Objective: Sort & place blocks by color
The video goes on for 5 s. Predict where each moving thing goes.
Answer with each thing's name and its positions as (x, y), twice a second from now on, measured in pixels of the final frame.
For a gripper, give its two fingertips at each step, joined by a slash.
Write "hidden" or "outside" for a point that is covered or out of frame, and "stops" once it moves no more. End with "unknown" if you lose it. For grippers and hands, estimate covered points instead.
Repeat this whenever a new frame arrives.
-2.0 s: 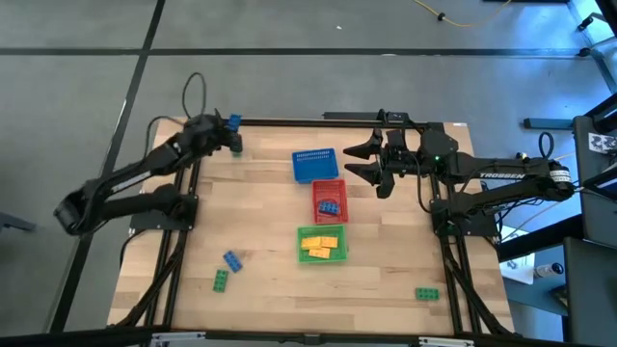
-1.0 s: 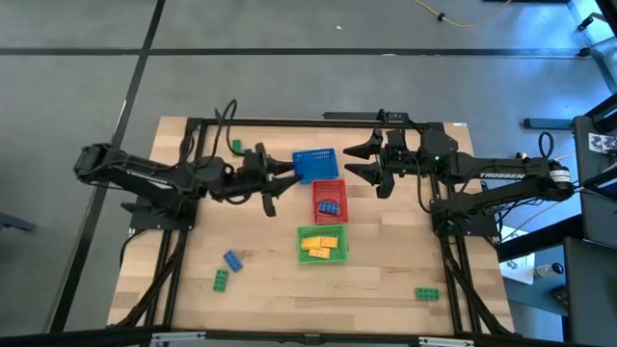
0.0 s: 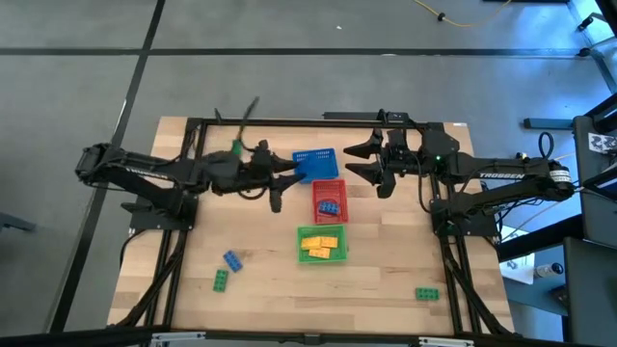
blue block: (305, 169) (323, 186) (328, 194) stops
robot's left gripper: (303, 166)/(306, 174) (319, 187)/(320, 195) (324, 191)/(325, 198) (323, 193)/(324, 201) (322, 193)/(324, 204) (323, 172)/(325, 185) (300, 151)/(301, 165) (276, 158)/(276, 163) (275, 164)/(275, 164) stops
robot's right gripper: (346, 165)/(344, 150) (351, 157)/(349, 141) (351, 156)/(349, 141) (351, 156)/(349, 141) (351, 156)/(349, 141) (351, 156)/(349, 141) (351, 156)/(349, 141) (348, 164)/(346, 148) (345, 174)/(343, 166) (348, 171)/(348, 171) (353, 169)/(353, 169)

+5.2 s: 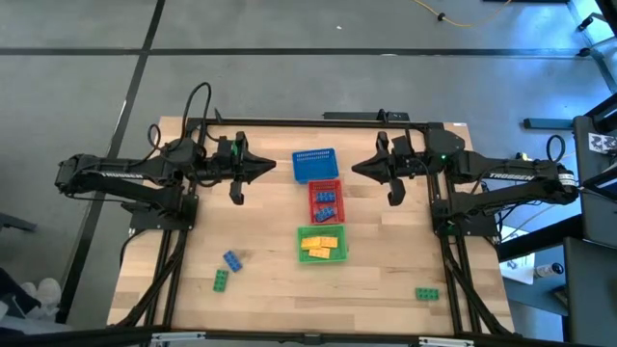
robot's left gripper: (275, 163)/(275, 164) (275, 158)/(275, 165) (275, 154)/(276, 170) (268, 203)/(265, 218) (236, 241)/(229, 254) (232, 248)/(223, 259) (235, 250)/(225, 261) (235, 251)/(225, 261) (237, 251)/(226, 261) stops

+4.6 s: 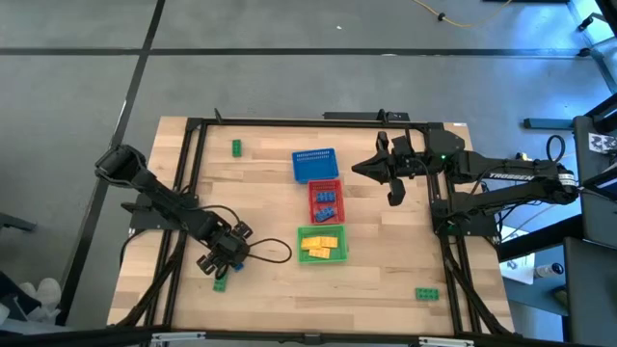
blue block: (234, 261) (237, 260) (241, 255) (262, 192) (273, 143) (280, 148) (287, 153) (295, 157) (308, 155) (320, 157) (328, 189)
robot's left gripper: (238, 251)/(228, 261) (237, 253)/(230, 259) (239, 249)/(233, 256) (262, 191)/(261, 200) (277, 143)/(278, 152) (296, 159)/(296, 168) (296, 158)/(296, 167) (297, 156)/(297, 166) (313, 151)/(315, 158) (316, 158)/(318, 165) (326, 192)/(327, 200)

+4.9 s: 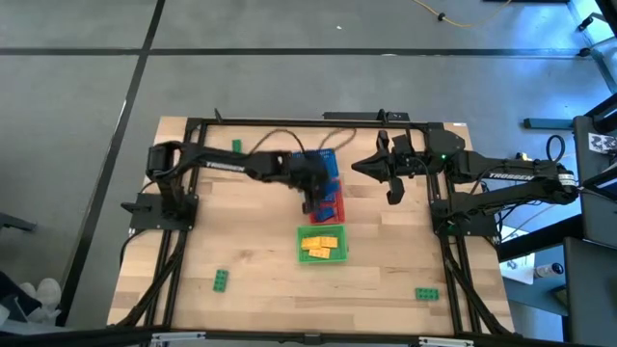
blue block: (329, 187) (327, 197) stops
robot's left gripper: (325, 186)/(326, 193) (323, 199)/(324, 206) (323, 199)/(323, 207) (323, 196)/(324, 207) (323, 179)/(324, 191) (304, 143)/(306, 157) (279, 153)/(280, 167) (279, 156)/(280, 170) (279, 155)/(280, 168) (279, 157)/(280, 167) (280, 163)/(280, 163)

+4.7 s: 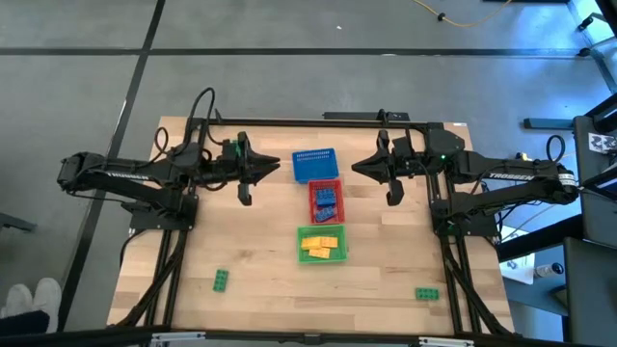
robot's right gripper: (352, 168)/(352, 167) (352, 168)/(352, 167) (352, 163)/(352, 161) (351, 172)/(351, 155) (359, 198)/(356, 184) (414, 274)/(414, 257) (427, 292)/(425, 271) (430, 301)/(428, 281) (426, 300)/(425, 280) (424, 291)/(424, 281) (423, 291)/(423, 281)

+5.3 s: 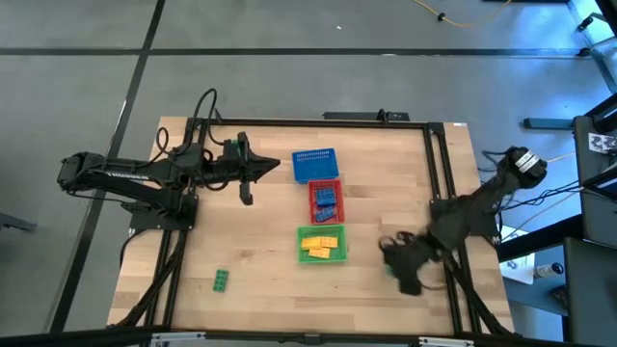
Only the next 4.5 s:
green block: (394, 270) (342, 205) (321, 176) (319, 173) (312, 163) hidden hidden hidden hidden (323, 163)
robot's right gripper: (397, 278)/(397, 269) (324, 214)/(324, 205) (319, 181)/(319, 172) (319, 182)/(320, 173) (306, 165)/(309, 156) (314, 161)/(320, 157) (319, 166)/(326, 163) (318, 167)/(326, 164) (316, 168)/(328, 163) (312, 160)/(322, 150)

